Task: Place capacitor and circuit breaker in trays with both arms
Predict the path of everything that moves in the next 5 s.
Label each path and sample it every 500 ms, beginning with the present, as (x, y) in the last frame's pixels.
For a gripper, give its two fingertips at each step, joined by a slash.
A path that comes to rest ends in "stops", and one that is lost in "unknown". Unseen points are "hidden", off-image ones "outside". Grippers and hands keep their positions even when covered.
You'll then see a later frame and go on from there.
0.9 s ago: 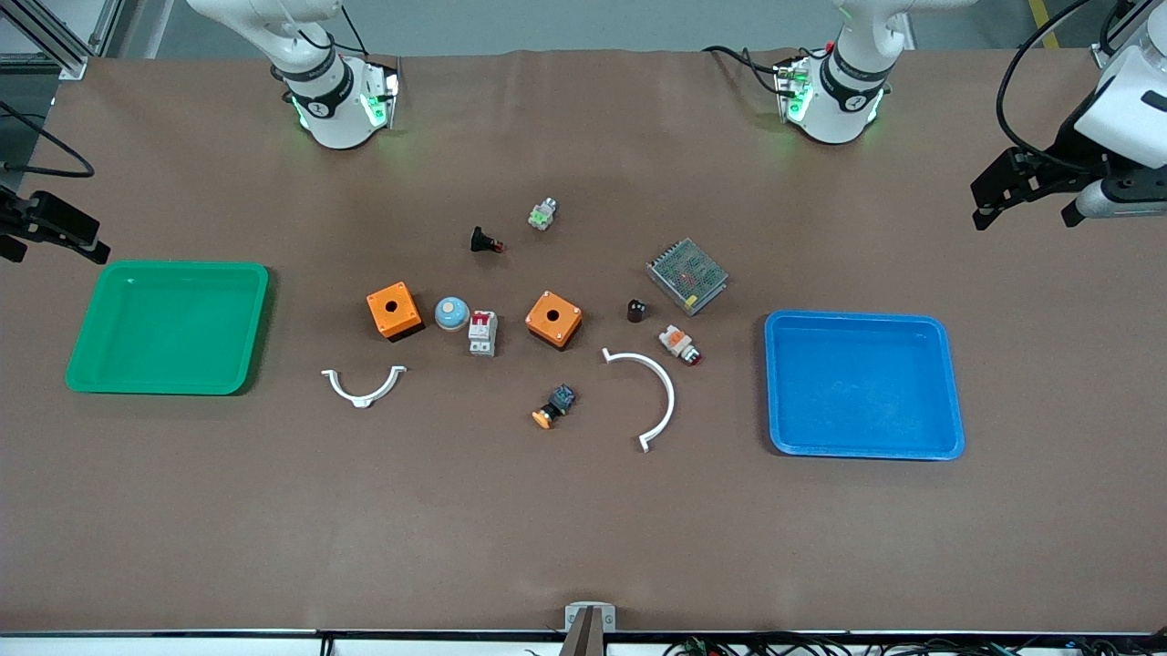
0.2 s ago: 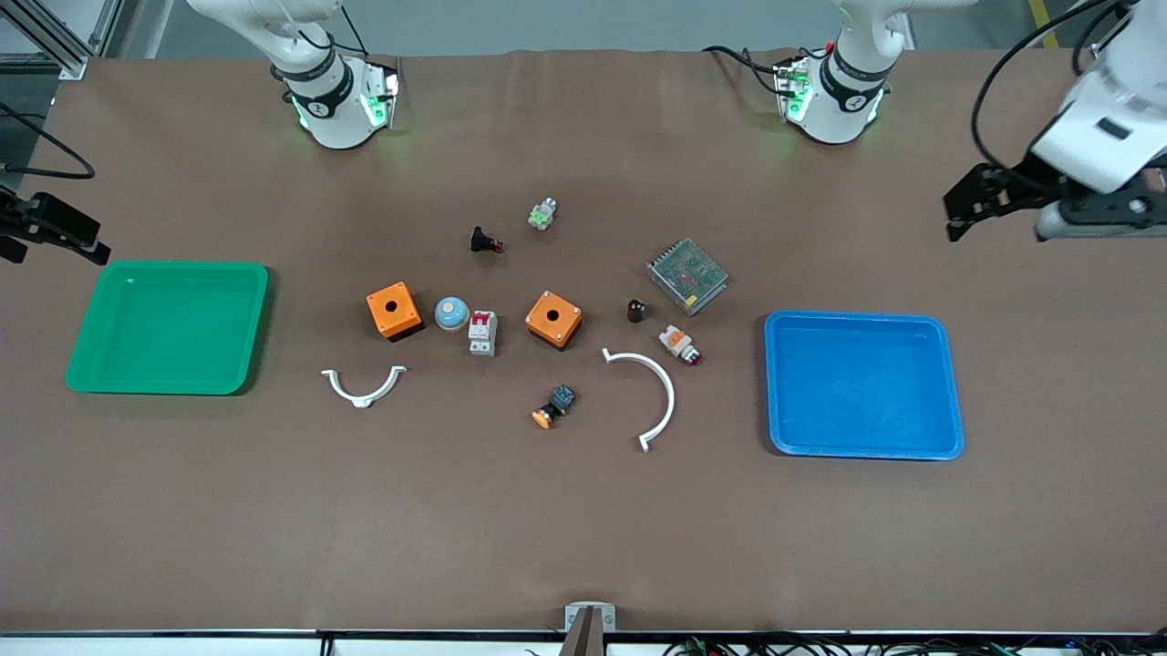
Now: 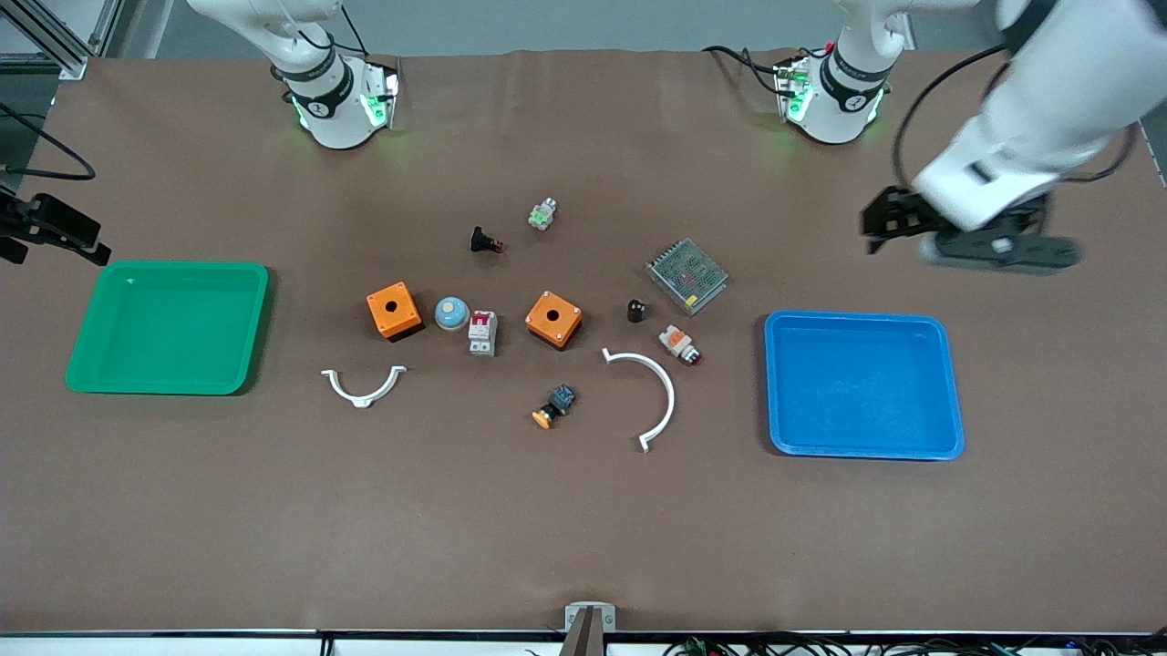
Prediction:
white and red circuit breaker: (481, 332) (481, 332) (481, 332) (481, 332) (481, 332) (481, 332) (471, 328) (444, 318) (391, 308) (250, 302) (142, 301)
small black capacitor: (636, 310) (636, 310) hidden hidden hidden hidden hidden hidden hidden hidden (846, 361)
robot's left gripper: (874, 249)/(950, 256) (699, 295)/(760, 298) (627, 324)/(678, 321) (620, 328)/(661, 325) (627, 319)/(656, 316) (624, 313)/(651, 310) (628, 311)/(645, 309) (643, 324)/(661, 322) (746, 344)/(768, 342) (822, 355)/(843, 354) (849, 370)/(868, 369)
robot's right gripper: (26, 256)/(104, 258) (97, 272)/(172, 267) (272, 305)/(338, 304) (392, 315)/(449, 314) (435, 330)/(486, 331) (454, 330)/(502, 331) (468, 332)/(493, 332) (467, 329)/(487, 329) (367, 297)/(390, 300) (165, 289)/(190, 290) (109, 303)/(132, 303)

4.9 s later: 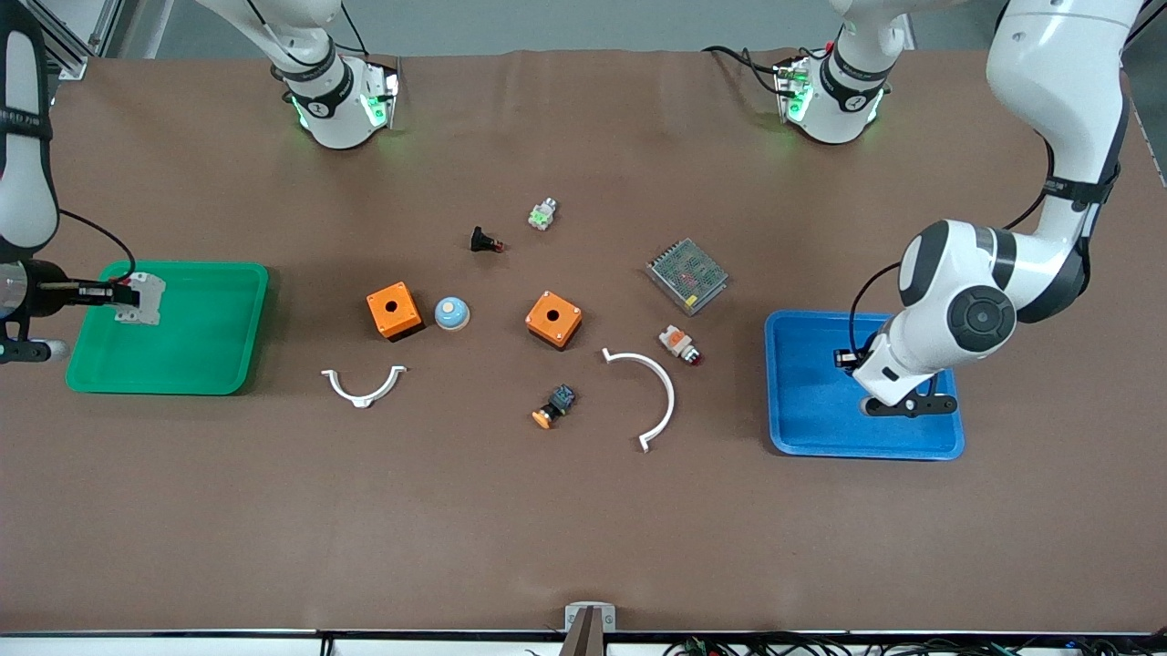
white and red circuit breaker: (140, 297) (148, 317) (171, 330) stops
robot's left gripper: (847, 366)/(866, 366) (846, 375)/(864, 375) (841, 379)/(869, 378) (845, 392)/(895, 390) (881, 405)/(941, 402) (914, 367)/(987, 366) (944, 284)/(1027, 281) (979, 229)/(1061, 229) (963, 202)/(1041, 202) (966, 200)/(1045, 201) (963, 209)/(1043, 214)
robot's right gripper: (111, 296)/(134, 297) (122, 315)/(142, 315) (145, 328)/(165, 328) (147, 329)/(171, 328) (125, 324)/(175, 325) (155, 295)/(211, 299) (115, 263)/(179, 267) (51, 249)/(123, 255) (33, 249)/(107, 255) (34, 251)/(107, 257) (34, 261)/(108, 267)

